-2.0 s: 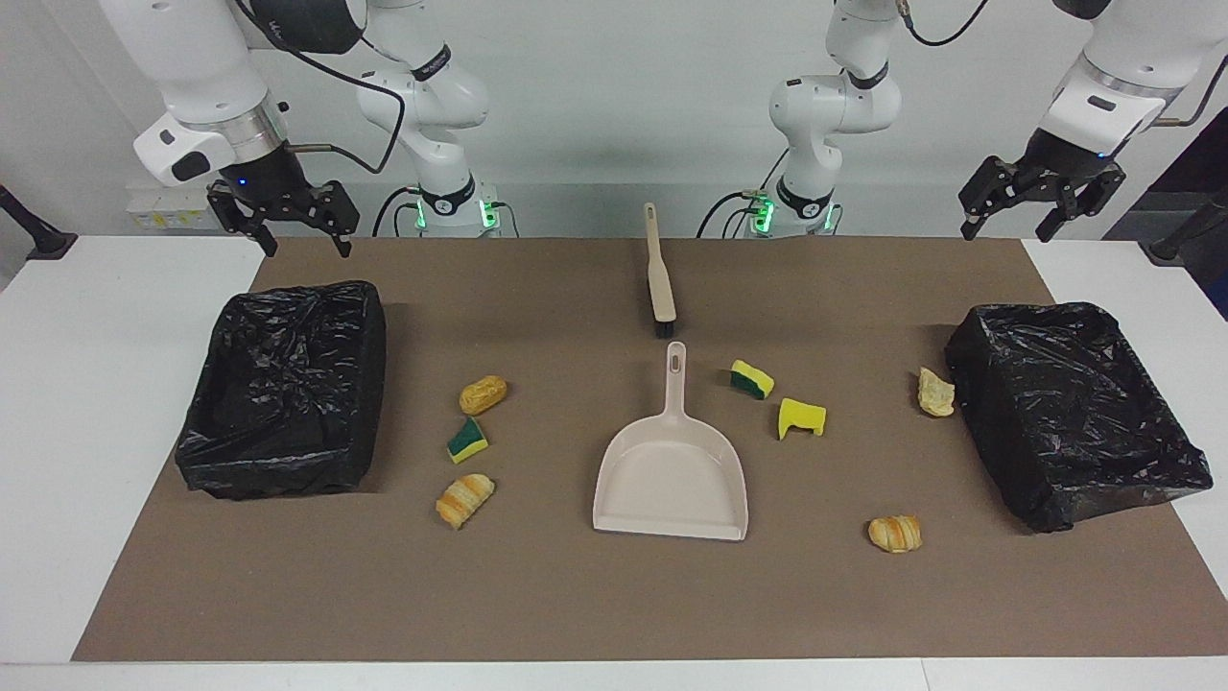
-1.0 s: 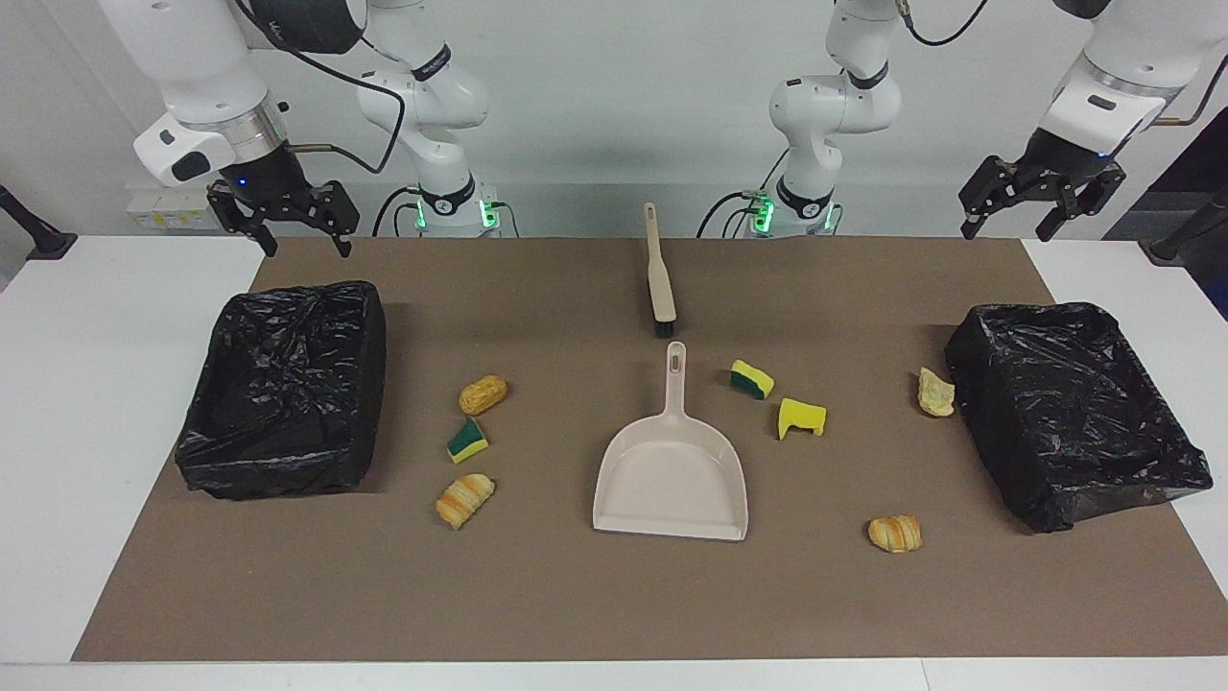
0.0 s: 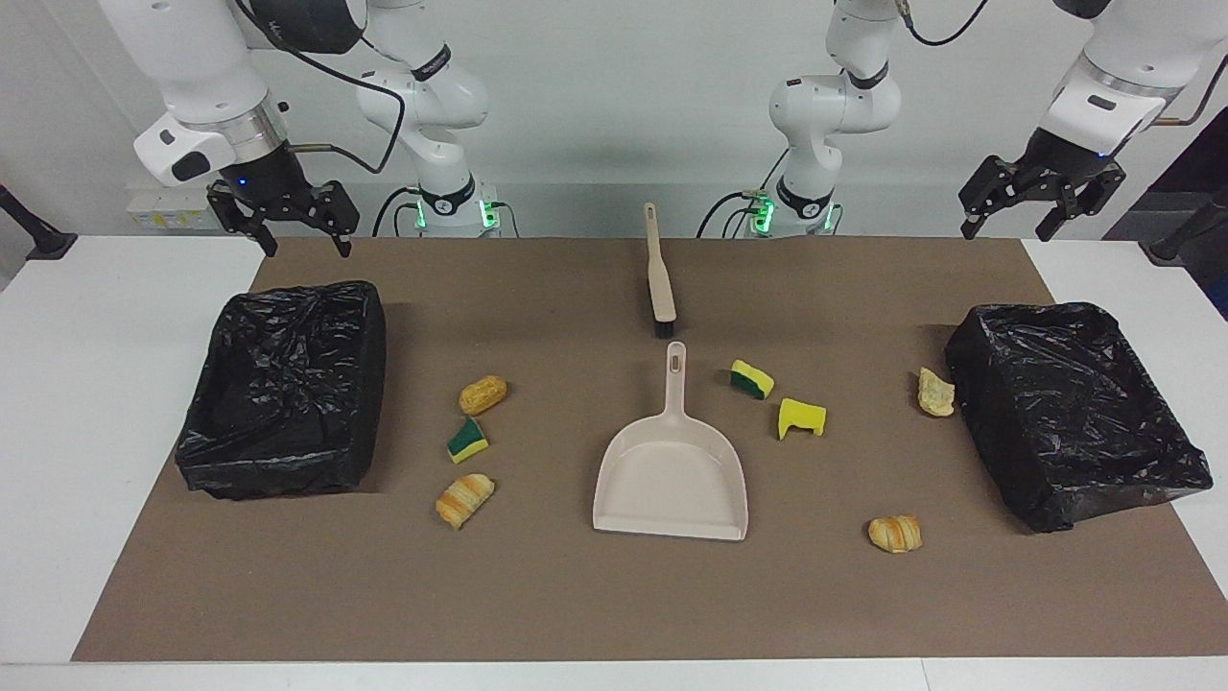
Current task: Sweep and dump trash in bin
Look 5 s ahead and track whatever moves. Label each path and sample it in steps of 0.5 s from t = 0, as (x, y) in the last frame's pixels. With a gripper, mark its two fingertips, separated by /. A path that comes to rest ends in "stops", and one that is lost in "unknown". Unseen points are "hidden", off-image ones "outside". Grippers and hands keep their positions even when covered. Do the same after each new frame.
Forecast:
robot's left gripper: (971, 234)/(1041, 235) (971, 234)/(1041, 235) (971, 234)/(1041, 235) (971, 233)/(1040, 234) (958, 232)/(1028, 235) (947, 230)/(1018, 234) (965, 231)/(1035, 233) (911, 226)/(981, 231) (747, 230)/(806, 231) (673, 220)/(723, 223) (646, 231)/(691, 234)
robot's right gripper: (275, 252)/(344, 253) (275, 252)/(344, 253) (275, 252)/(344, 253) (275, 252)/(344, 253) (275, 252)/(344, 253) (276, 252)/(344, 253) (274, 252)/(343, 253) (274, 255)/(344, 247) (296, 275)/(365, 267) (379, 323)/(442, 315) (488, 353)/(546, 351)

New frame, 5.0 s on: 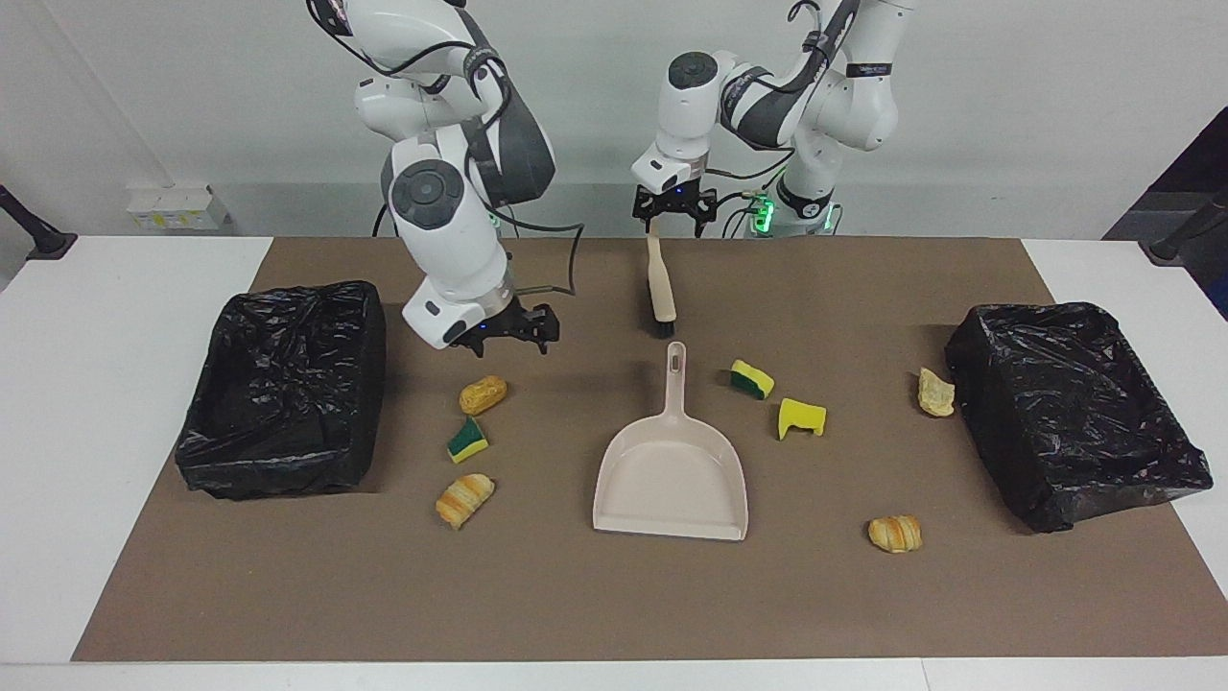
beige dustpan: (672, 466) (672, 466) (672, 466) (672, 466) (672, 466) (674, 468) (667, 472) (636, 461) (609, 424) (606, 408) (606, 395)
beige hand brush: (658, 274) (658, 274) hidden (706, 299) (760, 335) (821, 358) (895, 374) (962, 385) (946, 346) (881, 364) (811, 388)
yellow and green sponge piece: (750, 378) (750, 378) (750, 378) (750, 378) (790, 410) (807, 435) (789, 441) (789, 441) (789, 441) (783, 443) (776, 445)
notched yellow sponge piece: (802, 417) (802, 417) (802, 417) (802, 417) (831, 446) (856, 474) stops
pale bread piece: (934, 392) (934, 392) (934, 392) (934, 392) (934, 392) (934, 392) (934, 392) (935, 392) (941, 392) (882, 415) (814, 442)
robot's left gripper: (647, 231)/(692, 234) (635, 243)/(675, 244) (651, 246)/(666, 246) (676, 255)/(687, 254) (744, 301)/(756, 301) (793, 303)/(807, 303) (895, 326)/(912, 328) (954, 328)/(969, 328) (908, 307)/(920, 303) (864, 334)/(876, 329) (787, 345)/(801, 344)
robot's right gripper: (486, 353)/(544, 350) (599, 353)/(654, 355) (650, 357)/(702, 359) (646, 369)/(686, 372) (641, 377)/(675, 378) (643, 383)/(664, 380) (630, 392)/(647, 386) (544, 387)/(560, 376) (524, 360)/(538, 347) (533, 345)/(543, 331) (523, 362)/(528, 346)

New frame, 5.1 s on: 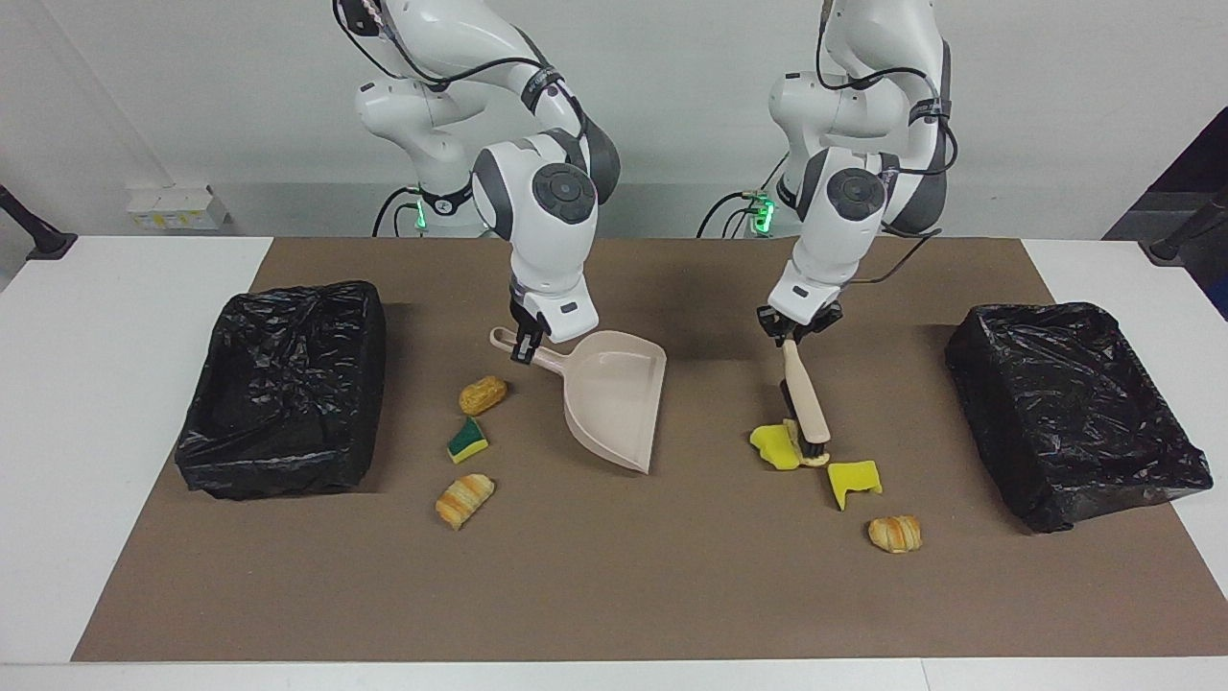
beige dustpan: (606, 393) (612, 397) (615, 399) (619, 401) (620, 401) (620, 401) (620, 401) (619, 402) (618, 405) (623, 413) (619, 428)
beige hand brush: (802, 392) (791, 382) (873, 414) (952, 472) (949, 499) (885, 481) (790, 437) (714, 403) (686, 373) (710, 335) (712, 287)
yellow and green sponge piece: (775, 445) (736, 435) (733, 434) (733, 434) (733, 434) (723, 429) (695, 417) (620, 389) (602, 397) (603, 406) (599, 421)
notched yellow sponge piece: (854, 480) (854, 480) (854, 480) (854, 480) (854, 480) (828, 466) (757, 427) (677, 399) (648, 387) (650, 394) (646, 408)
pale bread piece: (806, 445) (768, 430) (766, 426) (766, 426) (766, 426) (756, 422) (729, 410) (673, 386) (651, 375) (655, 379) (653, 390)
round striped croissant: (894, 534) (894, 534) (894, 534) (894, 534) (888, 530) (847, 509) (757, 464) (673, 434) (637, 418) (638, 425) (634, 439)
robot's left gripper: (778, 344)/(792, 343) (760, 321)/(774, 321) (871, 357)/(887, 359) (974, 417)/(990, 422) (967, 449)/(983, 455) (907, 425)/(921, 431) (794, 378)/(808, 383) (702, 349)/(715, 353) (676, 319)/(689, 322) (701, 282)/(715, 282) (688, 240)/(701, 238)
robot's right gripper: (524, 363)/(529, 346) (529, 368)/(535, 351) (528, 371)/(534, 355) (537, 378)/(541, 362) (539, 378)/(544, 361) (539, 378)/(544, 361) (538, 378)/(542, 362) (538, 379)/(542, 362) (535, 383)/(540, 367) (542, 395)/(546, 379) (534, 412)/(539, 395)

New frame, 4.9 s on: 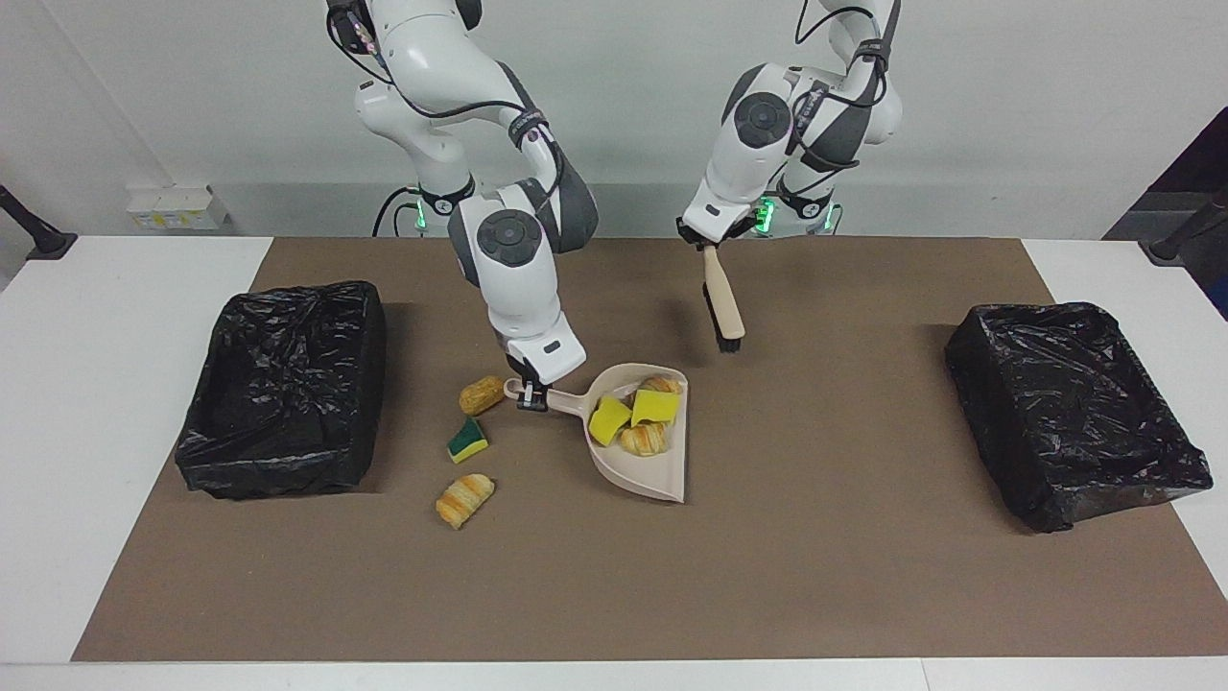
beige dustpan: (627, 426) (576, 436) (441, 449) (312, 407) (234, 370) (204, 324) (238, 318) (349, 373) (478, 430) (597, 468) (645, 496)
beige hand brush: (719, 292) (672, 265) (662, 274) (651, 278) (649, 278) (649, 278) (649, 278) (649, 278) (649, 278) (649, 278) hidden
yellow and green sponge piece: (608, 420) (553, 426) (414, 434) (289, 393) (222, 362) (264, 362) hidden hidden (288, 363) stops
notched yellow sponge piece: (654, 407) (603, 413) (471, 424) (348, 387) (283, 362) (309, 366) (324, 369) hidden (324, 369) stops
pale bread piece: (660, 390) (615, 393) (494, 405) (379, 370) (303, 345) (318, 385) (328, 407) hidden (328, 407) stops
round striped croissant: (643, 438) (592, 447) (456, 458) (331, 420) (262, 391) (293, 385) (311, 382) hidden (311, 382) stops
robot's left gripper: (697, 247)/(709, 245) (653, 231)/(664, 230) (645, 241)/(657, 240) (636, 247)/(647, 246) (634, 255)/(654, 255) (675, 294)/(726, 296) (797, 278)/(859, 282) (868, 253)/(935, 260) (867, 252)/(935, 262) (871, 252)/(940, 263) (879, 253)/(947, 264)
robot's right gripper: (540, 410)/(544, 393) (473, 413)/(479, 394) (332, 413)/(344, 394) (203, 369)/(218, 351) (109, 327)/(122, 308) (75, 279)/(85, 258) (107, 267)/(120, 249) (249, 293)/(269, 279) (424, 332)/(446, 324) (574, 373)/(594, 370) (632, 406)/(651, 404)

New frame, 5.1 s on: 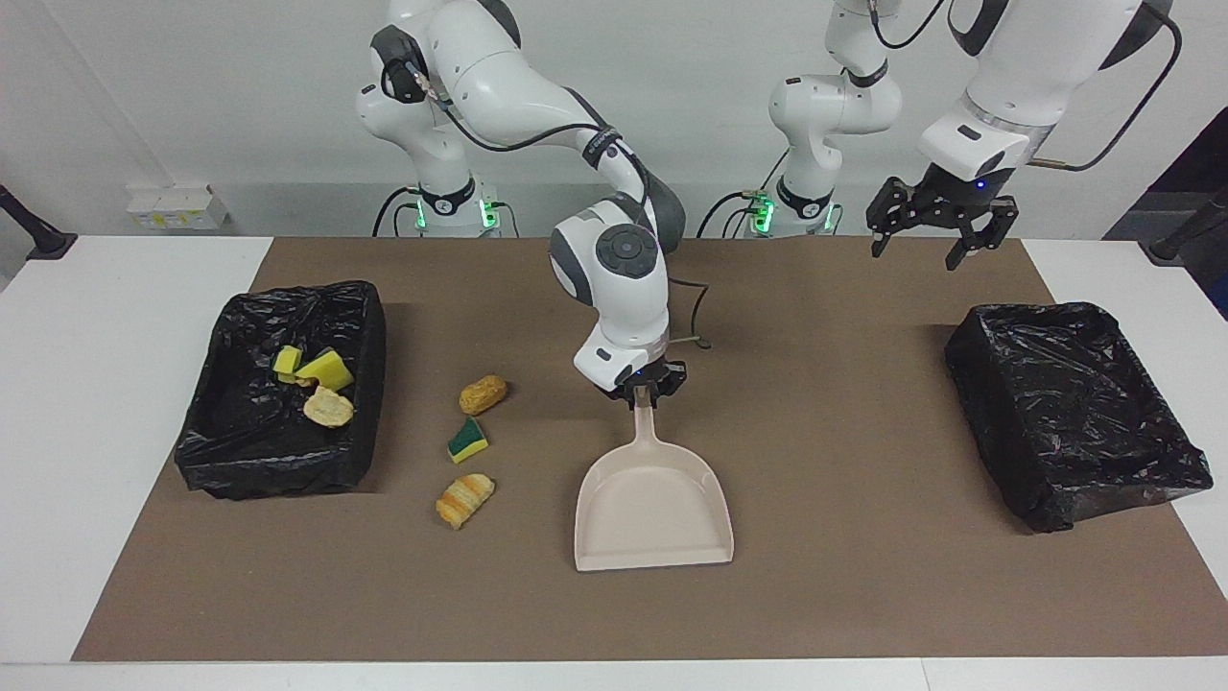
robot's left gripper: (880, 253)/(949, 264) (910, 256)/(979, 265) (915, 252)/(985, 262) (917, 251)/(986, 261) (916, 251)/(986, 260) (917, 250)/(987, 260) (918, 249)/(988, 258) (920, 247)/(990, 256) (922, 244)/(991, 253) (921, 244)/(990, 253) (860, 274)/(931, 288)
robot's right gripper: (633, 407)/(652, 405) (631, 408)/(650, 407) (632, 408)/(652, 406) (633, 408)/(652, 407) (628, 410)/(664, 408) (570, 398)/(630, 394) (546, 343)/(605, 338) (576, 307)/(629, 301) (617, 260)/(666, 254) (634, 254)/(673, 252) (629, 252)/(661, 252)

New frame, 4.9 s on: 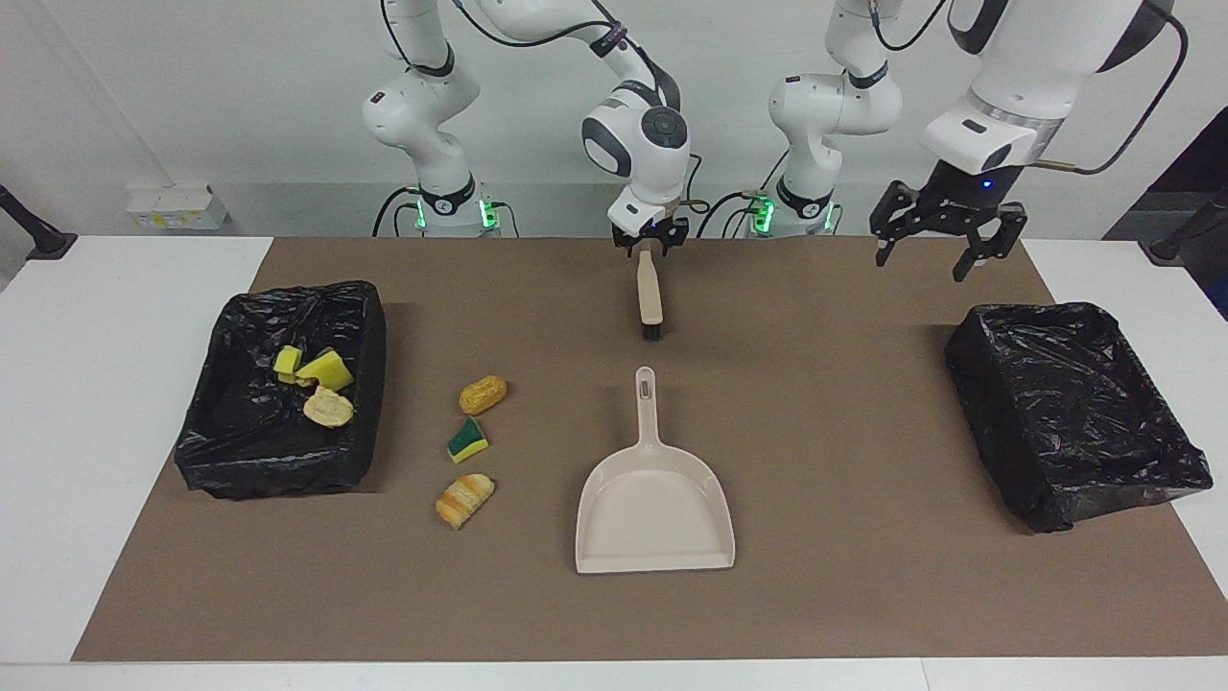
beige dustpan: (654, 499) (654, 499) (654, 499) (654, 499) (656, 497) (664, 475) (675, 409) (665, 379) (659, 372) stops
beige hand brush: (649, 278) (649, 278) (647, 278) (623, 281) (544, 299) (464, 348) (414, 424) (453, 455) (538, 426) (606, 387) (629, 353)
golden brown bread roll: (483, 393) (483, 393) (483, 393) (483, 393) (483, 393) (483, 393) (483, 393) (490, 391) (525, 379) (543, 372) (543, 372)
green-topped sponge piece: (466, 440) (466, 440) (466, 440) (466, 440) (466, 440) (466, 440) (466, 440) (480, 434) (550, 406) (603, 375) (612, 351)
long striped bread piece: (464, 499) (464, 499) (464, 499) (464, 499) (464, 499) (464, 499) (468, 498) (497, 485) (573, 447) (640, 406) (681, 378)
robot's left gripper: (880, 264)/(952, 278) (737, 338)/(802, 351) (637, 385)/(693, 392) (620, 404)/(671, 408) (650, 420)/(668, 422) (680, 392)/(699, 396) (724, 334)/(737, 345) (724, 323)/(733, 336) (716, 319)/(725, 331) (722, 319)/(730, 331) (729, 322)/(737, 334)
robot's right gripper: (630, 255)/(663, 254) (628, 241)/(659, 240) (631, 241)/(658, 240) (626, 242)/(638, 242) (537, 246)/(550, 245) (451, 294)/(465, 292) (382, 372)/(398, 371) (425, 402)/(440, 399) (511, 377)/(525, 373) (590, 338)/(602, 334) (589, 291)/(602, 286)

